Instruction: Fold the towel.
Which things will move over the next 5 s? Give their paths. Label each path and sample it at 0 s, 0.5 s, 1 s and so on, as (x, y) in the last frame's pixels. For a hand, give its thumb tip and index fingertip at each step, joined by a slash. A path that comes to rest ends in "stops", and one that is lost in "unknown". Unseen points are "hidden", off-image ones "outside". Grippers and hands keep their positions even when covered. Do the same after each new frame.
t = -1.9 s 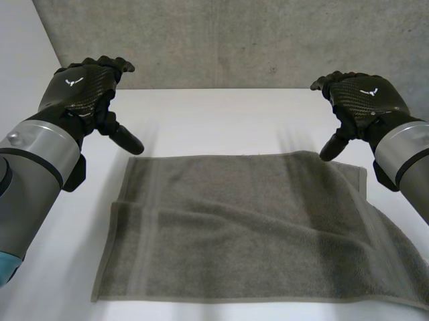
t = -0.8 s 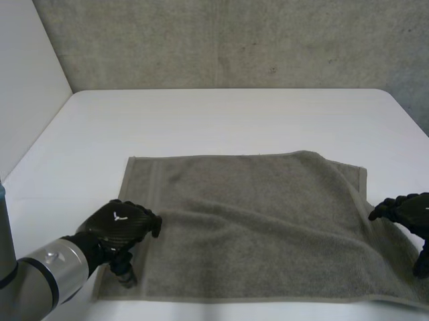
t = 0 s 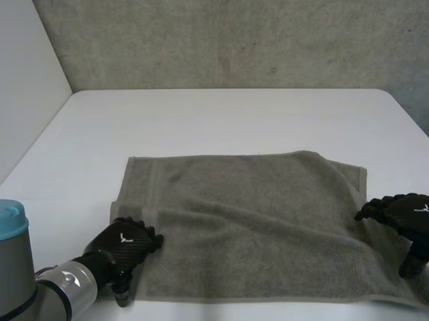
grey towel: (251, 230) (251, 230) (251, 230) (251, 230) (253, 230) (257, 228) (260, 227) (255, 230) stops
left hand: (123, 303)/(158, 245) (115, 292)/(142, 255) (113, 302)/(139, 265) (109, 291)/(133, 258) (104, 271)/(123, 242) (119, 238)/(134, 214) (130, 215)/(145, 183) (129, 245)/(154, 187) (114, 287)/(145, 235) (108, 300)/(138, 255) (113, 288)/(137, 254)
right hand: (404, 274)/(357, 218) (402, 276)/(356, 220) (402, 277)/(354, 221) (401, 279)/(353, 223) (400, 280)/(351, 223) (399, 271)/(353, 215) (398, 265)/(353, 209) (395, 267)/(351, 211) (394, 268)/(349, 213) stops

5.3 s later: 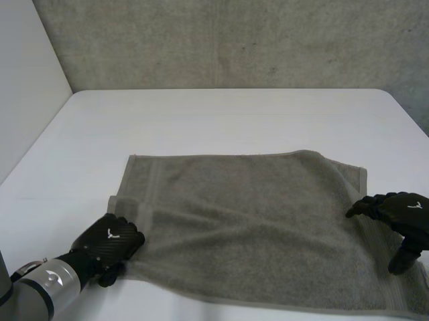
grey towel: (254, 231) (258, 229) (269, 215) (271, 212) (266, 205) (261, 198) (256, 196) (247, 59) (227, 116) (225, 161) (228, 178)
left hand: (113, 279)/(132, 256) (118, 257)/(135, 235) (143, 181)/(151, 169) (153, 169)/(159, 158) (149, 174)/(155, 163) (142, 180)/(149, 170) (134, 193)/(142, 183) outside (121, 127)/(128, 116) (96, 154)/(102, 143) (106, 161)/(113, 150)
right hand: (393, 270)/(348, 215) (397, 265)/(353, 210) (406, 263)/(360, 207) (392, 284)/(346, 238) (388, 262)/(350, 229) (386, 228)/(359, 208) (380, 209)/(361, 201) outside (307, 153)/(294, 140) (326, 177)/(310, 170) (334, 185)/(317, 180)

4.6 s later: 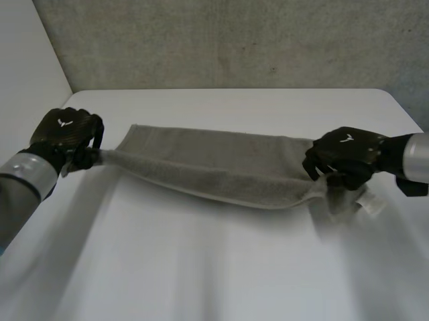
grey towel: (225, 167) (229, 180) (234, 178) (234, 172) (233, 171) (232, 171) (235, 171) (252, 174) (242, 176) (235, 179) (234, 178)
left hand: (90, 160)/(96, 149) (110, 161)/(117, 151) (127, 148)/(133, 139) (131, 141)/(135, 106) (128, 155)/(135, 104) (126, 177)/(135, 126) (125, 189)/(135, 138) (125, 193)/(137, 140) (124, 191)/(136, 137) (137, 189)/(151, 132) (193, 184)/(212, 123)
right hand: (331, 183)/(314, 177) (335, 185)/(318, 181) (332, 168)/(317, 162) (336, 143)/(312, 115) (346, 163)/(315, 127) (354, 209)/(325, 183) (354, 211)/(322, 167) (381, 199)/(372, 185) (282, 193)/(261, 167) (219, 186)/(188, 148) (283, 181)/(255, 133)

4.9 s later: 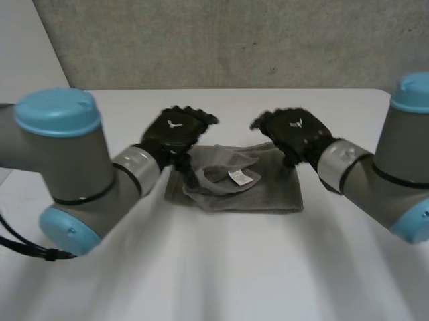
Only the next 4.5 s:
grey towel: (235, 179) (231, 176) (228, 175) (230, 178) (233, 180) (234, 179) (219, 182) (210, 183) stops
left hand: (194, 185)/(216, 122) (185, 179)/(196, 126) (177, 176)/(180, 131) (173, 183)/(175, 133) (171, 182)/(175, 127) (173, 185)/(178, 129) (158, 156)/(157, 97) (165, 150)/(161, 90) (187, 169)/(187, 109) (184, 183)/(188, 121)
right hand: (282, 177)/(252, 127) (290, 198)/(265, 155) (297, 212)/(279, 179) (303, 202)/(293, 182) (307, 201)/(294, 173) (307, 199)/(296, 179) (251, 179)/(227, 149) (226, 196)/(193, 149) (248, 178)/(227, 124) (243, 179)/(229, 127)

